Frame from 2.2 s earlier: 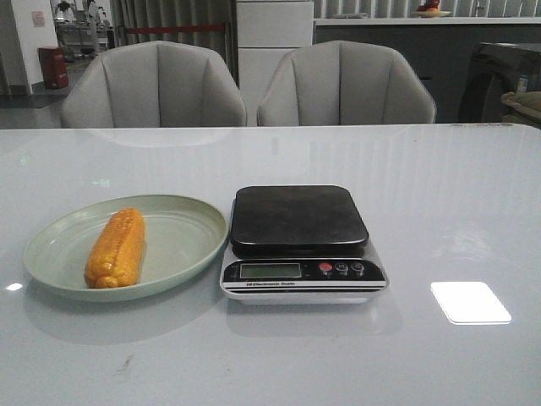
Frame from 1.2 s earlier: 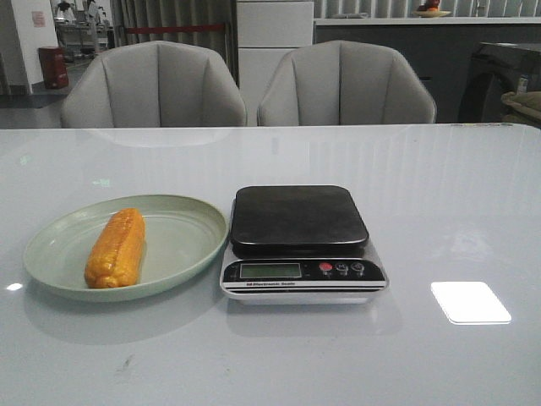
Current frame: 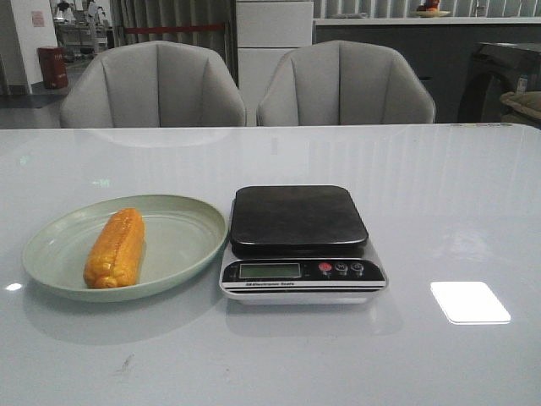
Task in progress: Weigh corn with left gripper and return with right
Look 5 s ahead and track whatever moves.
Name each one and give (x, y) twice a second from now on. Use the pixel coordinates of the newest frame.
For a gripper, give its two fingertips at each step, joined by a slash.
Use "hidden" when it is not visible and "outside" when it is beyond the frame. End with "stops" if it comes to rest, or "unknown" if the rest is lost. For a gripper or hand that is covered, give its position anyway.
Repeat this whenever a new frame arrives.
orange corn cob: (116, 249) (116, 249) (116, 249) (116, 249) (115, 249) (137, 244) (195, 229) (253, 214) (288, 204) stops
robot's left gripper: outside outside outside (52, 197)/(118, 196) (92, 259)/(153, 260) (125, 272)/(155, 271) (244, 210)/(274, 210) (281, 231)/(316, 226) (280, 204)/(329, 196) (194, 106)/(246, 97) outside

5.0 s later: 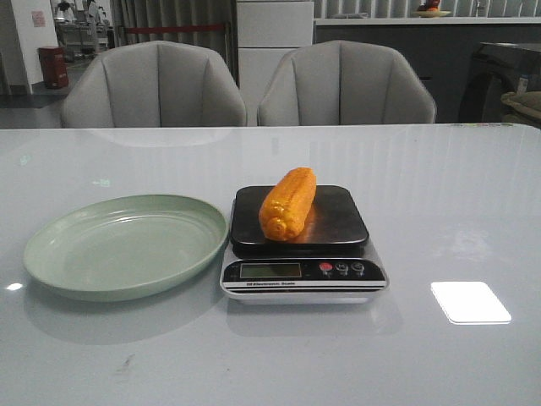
orange corn cob: (288, 204) (288, 204) (288, 204) (288, 204) (288, 204) (288, 204) (288, 204) (288, 204) (291, 203) (247, 188) (162, 228)
robot's right gripper: outside outside outside outside outside outside (419, 111)/(495, 116) (284, 136)/(353, 143) (260, 212)/(322, 220) (232, 215)/(276, 225) (124, 249)/(172, 262)

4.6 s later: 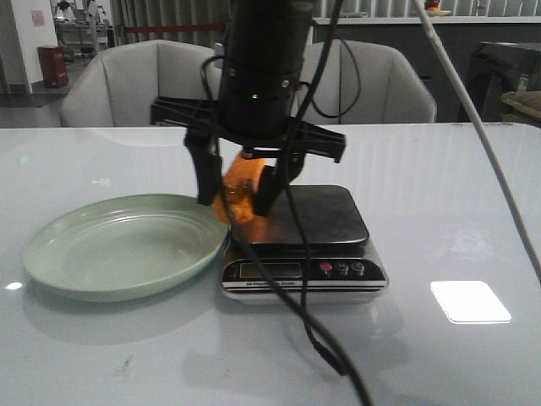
orange corn cob: (241, 186) (151, 234) (135, 242) (128, 245) stops
robot's right gripper: (214, 212)/(259, 222) (118, 253)/(166, 266) (102, 237)/(162, 255) (218, 131)/(280, 141) (393, 96)/(456, 100) (507, 10)/outside outside outside outside outside outside

